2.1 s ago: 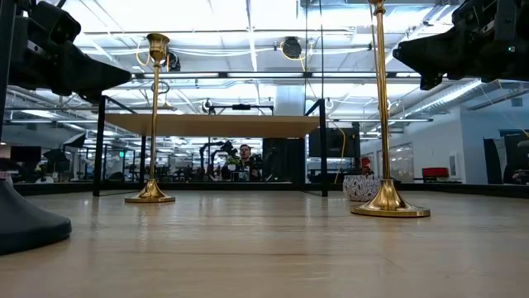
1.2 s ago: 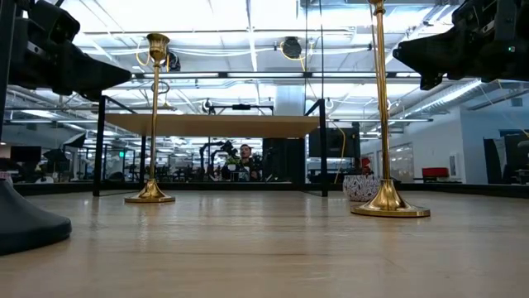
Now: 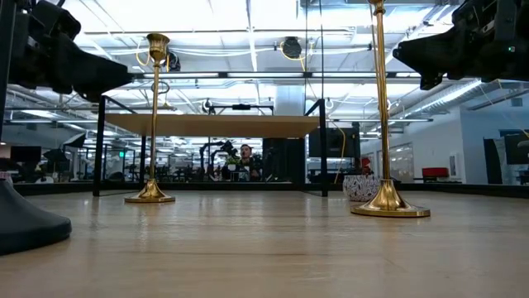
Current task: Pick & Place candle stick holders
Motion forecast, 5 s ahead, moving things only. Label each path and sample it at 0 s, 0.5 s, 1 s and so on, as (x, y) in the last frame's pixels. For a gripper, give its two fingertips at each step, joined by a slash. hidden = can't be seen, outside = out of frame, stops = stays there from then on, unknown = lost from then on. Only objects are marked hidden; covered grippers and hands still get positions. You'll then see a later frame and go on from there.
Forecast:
short brass candlestick holder: (154, 118) (154, 118) (154, 118) (154, 118) (160, 90) (162, 53) (161, 16) (164, 39) (164, 77) stops
robot's left gripper: (134, 77)/(126, 70) (136, 53)/(127, 41) (149, 88)/(144, 78) (166, 87)/(164, 80) (171, 60)/(171, 58) outside outside (172, 15)/(172, 15) (174, 57)/(174, 57) (177, 63)/(177, 63) (175, 67)/(176, 67)
robot's right gripper: (401, 58)/(396, 62) (403, 16)/(399, 20) outside/(373, 6) (374, 6)/(367, 13) stops

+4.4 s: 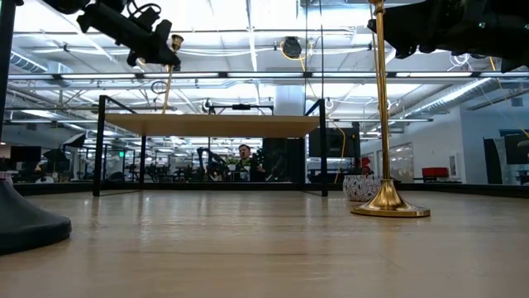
tall brass candlestick holder: (384, 96) (384, 96) (384, 96) (384, 96) (384, 96) (384, 96) (384, 96) (382, 97) (360, 90) (290, 25) (260, 22)
robot's left gripper: (177, 61)/(178, 61) (176, 65)/(177, 65) (172, 73)/(176, 71) (161, 56)/(168, 54) (154, 33)/(157, 27) (159, 7)/outside (159, 1)/outside (159, 2)/outside (159, 4)/outside outside outside
robot's right gripper: (374, 6)/(366, 15) (374, 6)/(366, 15) (374, 6)/(366, 15) (374, 6)/(366, 15) (374, 9)/(366, 17) (406, 40)/(384, 51) (403, 29)/(376, 42) (367, 55)/(347, 66) (355, 50)/(353, 51) outside outside/(252, 1)

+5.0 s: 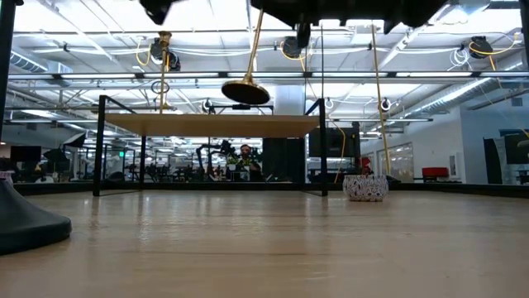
tall brass candlestick holder: (260, 22) (258, 30) (257, 38) (256, 46) (210, 28) (165, 10) (149, 13) (145, 40) (148, 60) (154, 68) (153, 67)
robot's left gripper: outside (248, 34)/(243, 19) (263, 37)/(262, 32) (262, 37)/(262, 36) (225, 12)/(225, 11) outside (156, 3)/(156, 2) (151, 32)/(152, 31) (154, 54)/(155, 54) (158, 64)/(159, 64) (156, 69)/(158, 68)
robot's right gripper: outside/(252, 1) (249, 5)/(249, 6) (249, 5)/(249, 7) (248, 1)/(249, 8) outside/(250, 8) (251, 13)/(252, 24) (251, 13)/(252, 24) (251, 13)/(252, 24) (253, 21)/(254, 31) stops

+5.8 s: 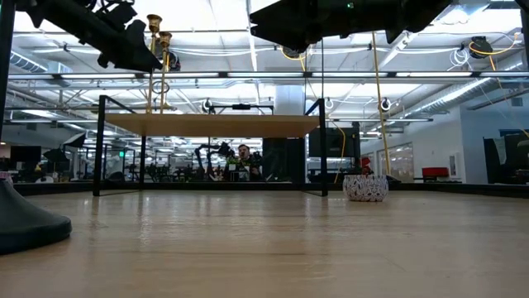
black candlestick holder: (8, 120) (8, 120) (8, 120) (8, 120) (8, 120) (8, 120) (13, 119) (104, 40) (135, 26) (135, 45) (133, 62)
robot's left gripper: (154, 69)/(161, 66) (147, 61)/(152, 57) (149, 57)/(149, 50) (135, 25)/(116, 7) (119, 63)/(88, 47) (69, 80)/outside (53, 57)/(15, 41) outside outside (139, 41)/(139, 40) (140, 62)/(141, 62)

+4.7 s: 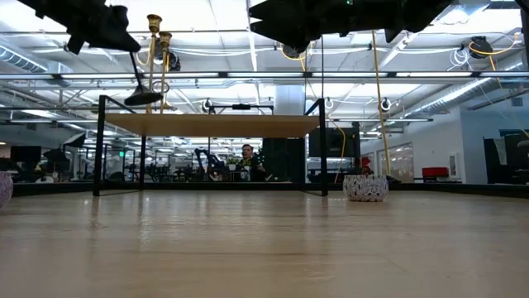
black candlestick holder: (133, 56) (132, 66) (132, 69) (136, 70) (136, 70) (137, 70) (140, 70) (137, 72) (136, 72) stops
robot's left gripper: (140, 49)/(140, 49) (140, 64)/(141, 64) (140, 67)/(141, 66) (139, 69)/(143, 68) (139, 69)/(145, 66) (148, 64)/(150, 64) (150, 63)/(150, 63) (147, 67)/(148, 66) (148, 71)/(150, 70) (146, 72)/(152, 69) (142, 60)/(147, 52)

